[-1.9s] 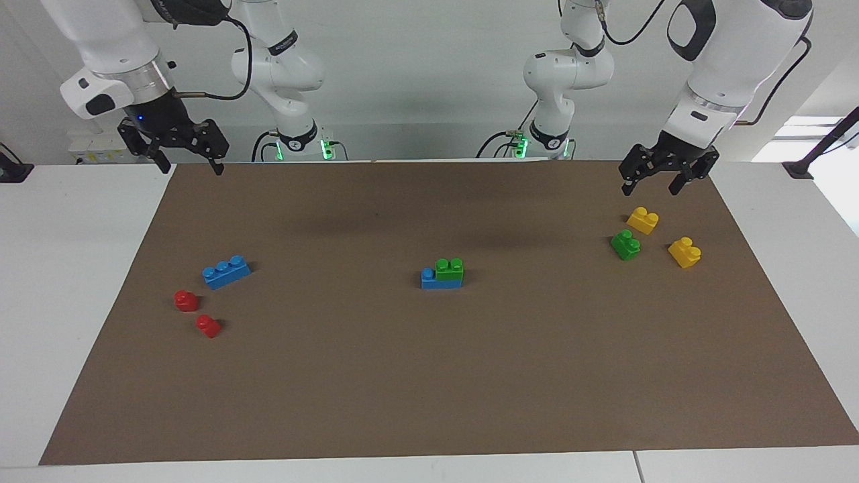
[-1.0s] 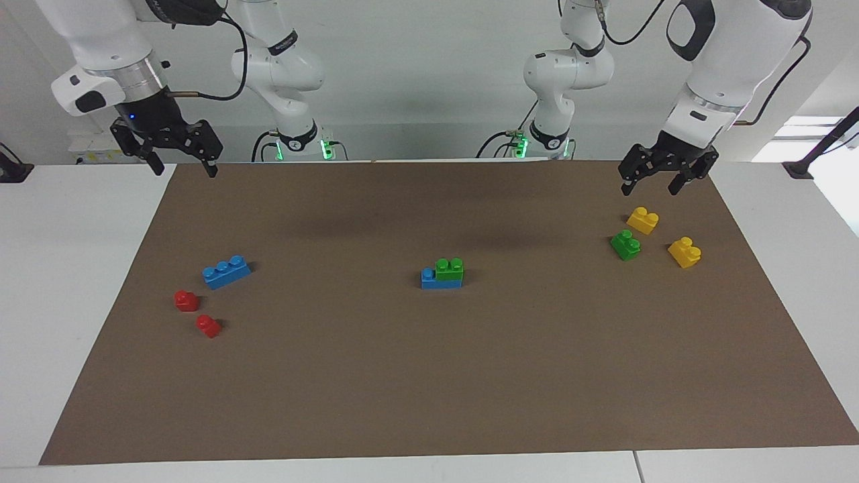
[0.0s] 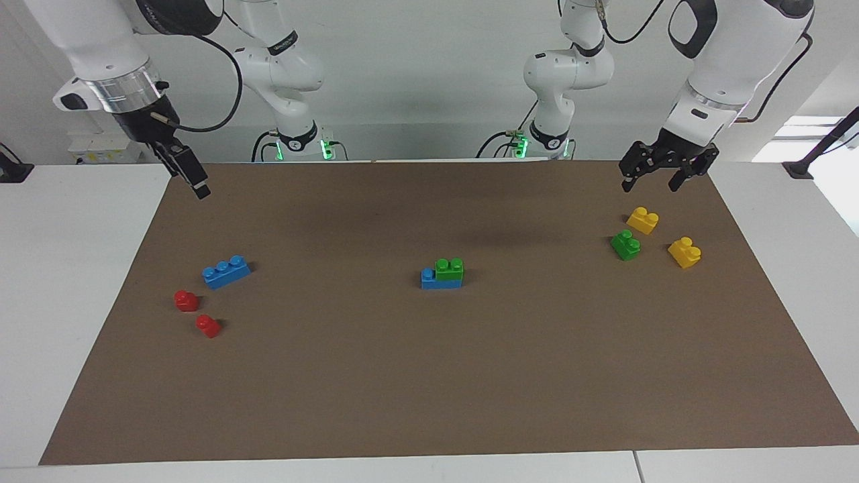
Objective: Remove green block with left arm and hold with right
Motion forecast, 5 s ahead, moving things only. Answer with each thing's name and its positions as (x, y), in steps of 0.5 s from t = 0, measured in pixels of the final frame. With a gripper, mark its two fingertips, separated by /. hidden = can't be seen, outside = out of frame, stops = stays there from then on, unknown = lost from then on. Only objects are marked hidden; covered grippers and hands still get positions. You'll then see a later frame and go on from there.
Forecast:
robot's left gripper: (629, 188)/(672, 187) (630, 191)/(670, 185) (580, 196)/(608, 177) (540, 191)/(557, 166) (511, 197)/(518, 170) (484, 222)/(482, 194) (473, 246)/(469, 215) (469, 259)/(462, 228) (464, 264)/(457, 234) (457, 268)/(449, 238) (457, 272)/(447, 243)
robot's right gripper: (177, 174)/(203, 195) (231, 168)/(236, 194) (264, 175)/(258, 204) (299, 186)/(294, 217) (332, 220)/(330, 253) (361, 248)/(361, 279) (390, 254)/(391, 287) (430, 257)/(431, 290) (436, 253)/(439, 284) (431, 255)/(434, 285) (424, 260)/(427, 290)

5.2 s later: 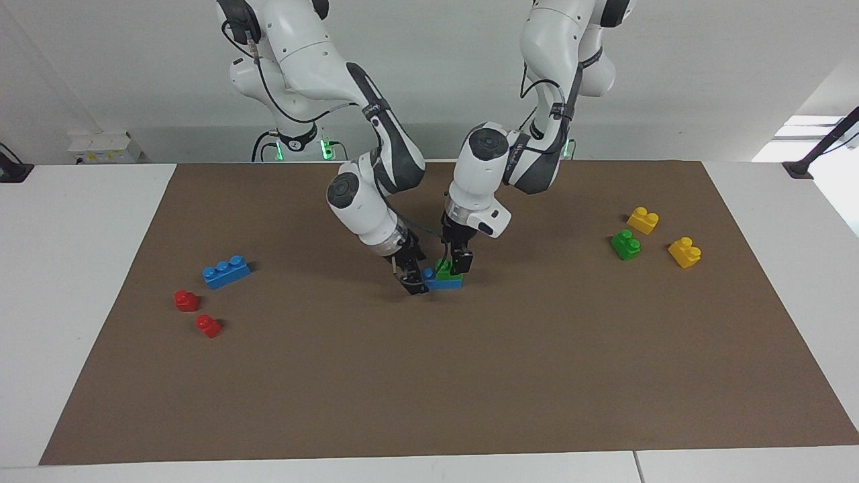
green block: (450, 270) (450, 270) (450, 270) (449, 270) (448, 271) (449, 271) (449, 270) (461, 255) (494, 248) (554, 258) (613, 261)
long blue block: (442, 279) (442, 279) (442, 279) (442, 280) (442, 281) (442, 282) (442, 282) (440, 283) (434, 284) (327, 274) (254, 270)
robot's left gripper: (454, 275)/(445, 245) (453, 276)/(443, 247) (453, 278)/(444, 249) (453, 279)/(443, 249) (453, 279)/(443, 250) (452, 280)/(446, 261) (452, 278)/(448, 267) (466, 264)/(462, 253) (498, 258)/(495, 246) (557, 268)/(558, 257) (618, 269)/(623, 259)
robot's right gripper: (423, 261)/(425, 291) (422, 262)/(424, 292) (423, 262)/(425, 292) (426, 274)/(427, 289) (426, 278)/(426, 289) (426, 278)/(426, 289) (426, 277)/(427, 288) (426, 280)/(426, 291) (419, 281)/(418, 292) (313, 274)/(312, 286) (237, 269)/(236, 281)

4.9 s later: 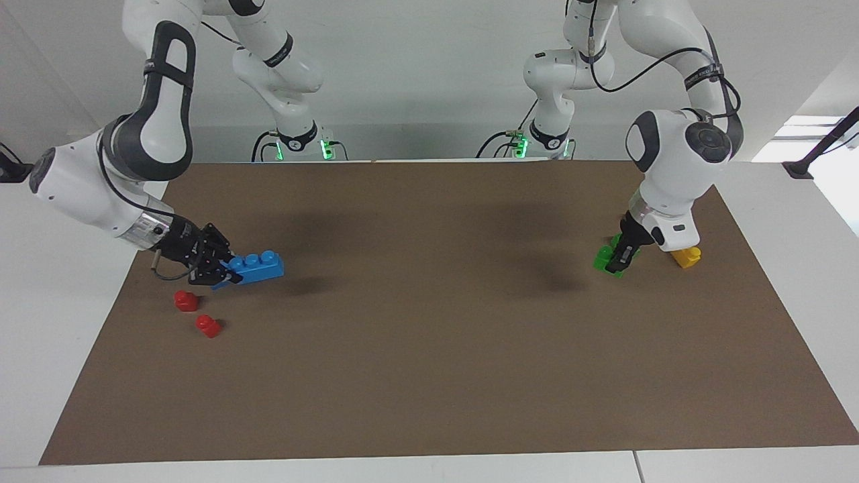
green block: (609, 260) (633, 265) (625, 276) (629, 281) (632, 283) stops
long blue block: (255, 268) (246, 282) (252, 298) stops
robot's left gripper: (611, 270)/(615, 260) (636, 273)/(640, 263) (629, 284)/(632, 274) (633, 288)/(635, 279) (637, 291)/(639, 282) (635, 297)/(638, 281) (637, 298)/(642, 272) (651, 274)/(658, 247) (653, 233)/(676, 214) (647, 204)/(689, 197) (638, 193)/(685, 192)
robot's right gripper: (242, 268)/(240, 280) (234, 282)/(233, 294) (240, 297)/(239, 309) (231, 298)/(230, 310) (236, 300)/(234, 312) (236, 301)/(234, 314) (229, 283)/(224, 315) (197, 253)/(195, 282) (163, 203)/(186, 219) (177, 171)/(225, 174) (189, 164)/(239, 164)

